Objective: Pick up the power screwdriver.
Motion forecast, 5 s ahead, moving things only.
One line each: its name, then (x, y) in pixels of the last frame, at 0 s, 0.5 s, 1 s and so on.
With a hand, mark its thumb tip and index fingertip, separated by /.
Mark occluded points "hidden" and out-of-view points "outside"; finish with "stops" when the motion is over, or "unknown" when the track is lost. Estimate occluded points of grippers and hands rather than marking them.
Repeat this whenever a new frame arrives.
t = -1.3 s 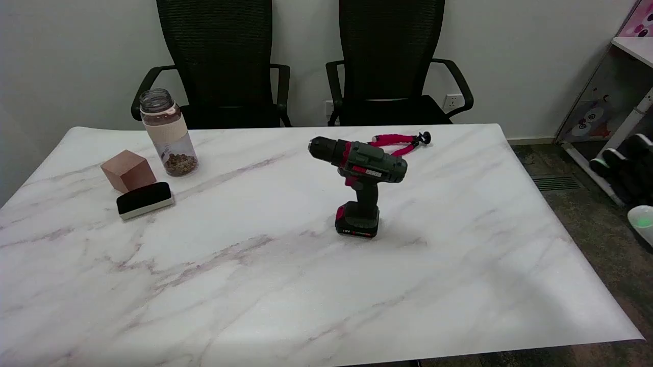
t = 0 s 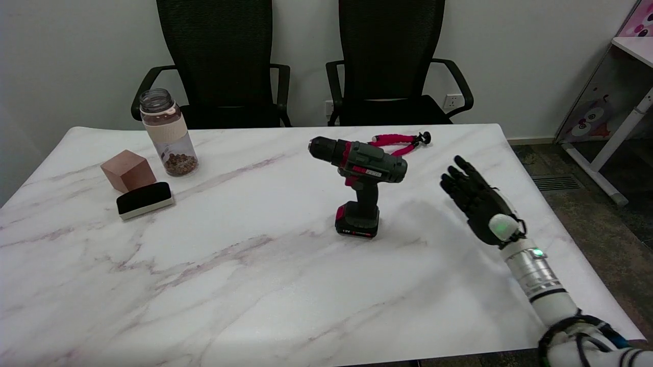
five-fingered robot hand: (497, 229)/(457, 158) (451, 213)/(410, 150) (421, 203)/(381, 141) (404, 206)/(367, 141) (384, 207)/(355, 146) (363, 201)/(347, 154) (354, 196)/(344, 161) (349, 193)/(342, 165) (347, 195)/(341, 168) stops

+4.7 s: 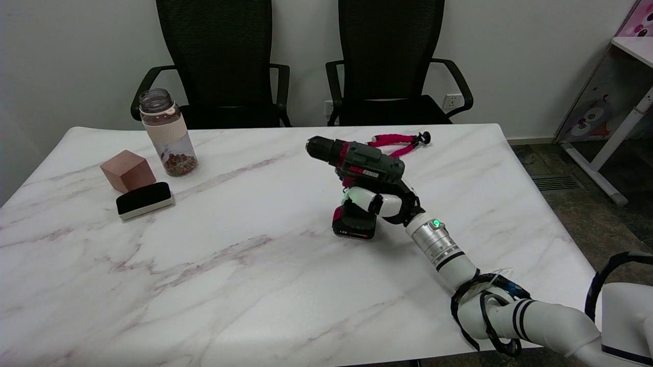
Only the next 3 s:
green and red power screwdriver: (356, 183) (356, 181) (359, 181) (360, 181) (359, 179) (354, 166) (349, 153)
five-fingered robot hand: (345, 198)/(339, 171) (347, 201)/(341, 170) (349, 204)/(344, 170) (350, 205)/(346, 170) (348, 203)/(345, 168) (343, 191)/(340, 156) (339, 179)/(335, 144)

